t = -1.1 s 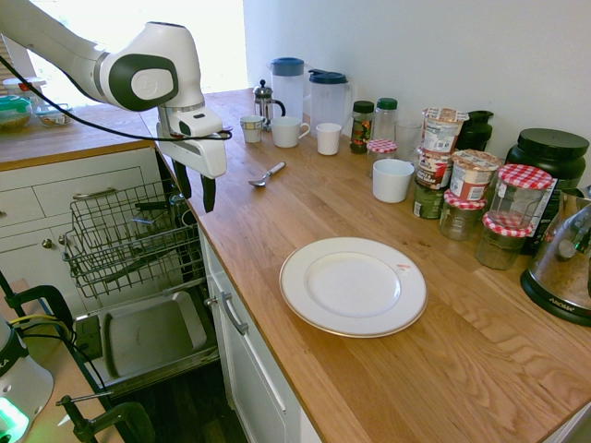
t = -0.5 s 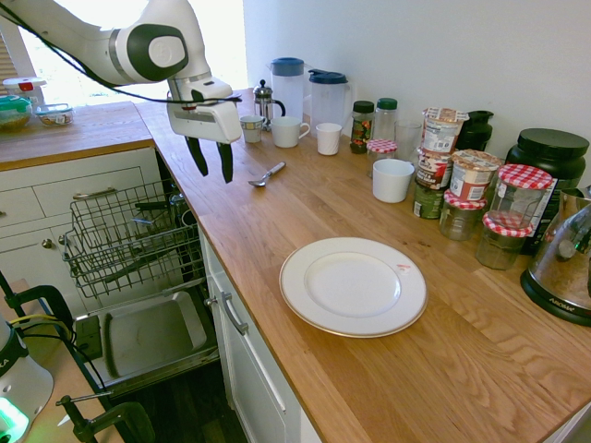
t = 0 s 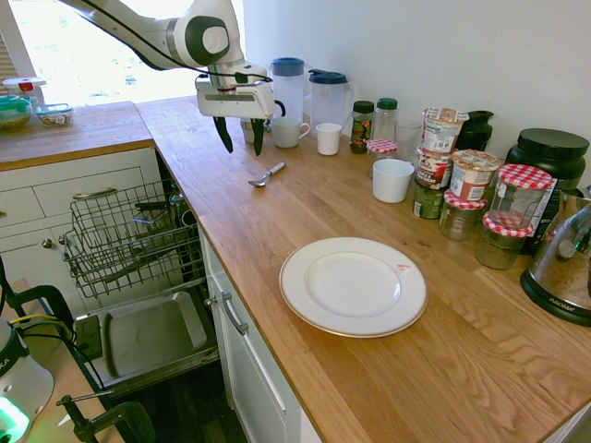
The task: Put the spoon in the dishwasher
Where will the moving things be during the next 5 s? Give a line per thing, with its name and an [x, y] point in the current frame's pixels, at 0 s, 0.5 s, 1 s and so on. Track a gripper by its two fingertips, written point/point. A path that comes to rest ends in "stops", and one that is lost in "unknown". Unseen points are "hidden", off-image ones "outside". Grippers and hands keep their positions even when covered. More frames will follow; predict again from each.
metal spoon with grey handle: [267, 174] [267, 174] [267, 174] [267, 174] [267, 174] [267, 174] [261, 165] [225, 146] [151, 134] [120, 167] [101, 184]
gripper: [259, 153]/[233, 151] [266, 164]/[241, 160] [271, 177]/[248, 171] [275, 182]/[252, 176] [276, 182]/[257, 177] [268, 180]/[259, 178] [265, 178]/[264, 178] [229, 141]/[229, 141] [142, 139]/[142, 139] [112, 172]/[112, 172] [93, 184]/[93, 184]

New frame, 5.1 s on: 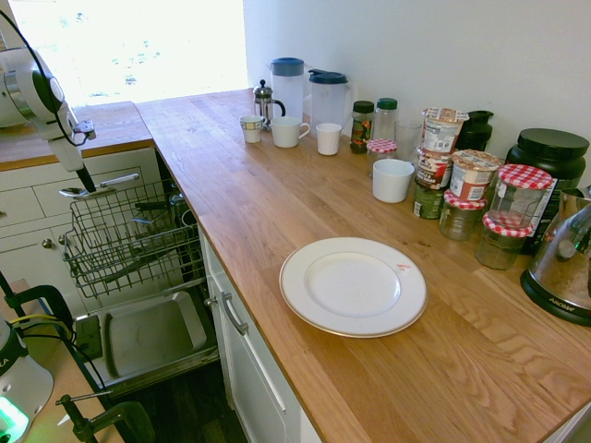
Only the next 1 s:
metal spoon with grey handle: [99, 186] [111, 224] [125, 250]
gripper: [92, 189]/[92, 189] [104, 229]/[104, 228] [119, 252]/[119, 252]

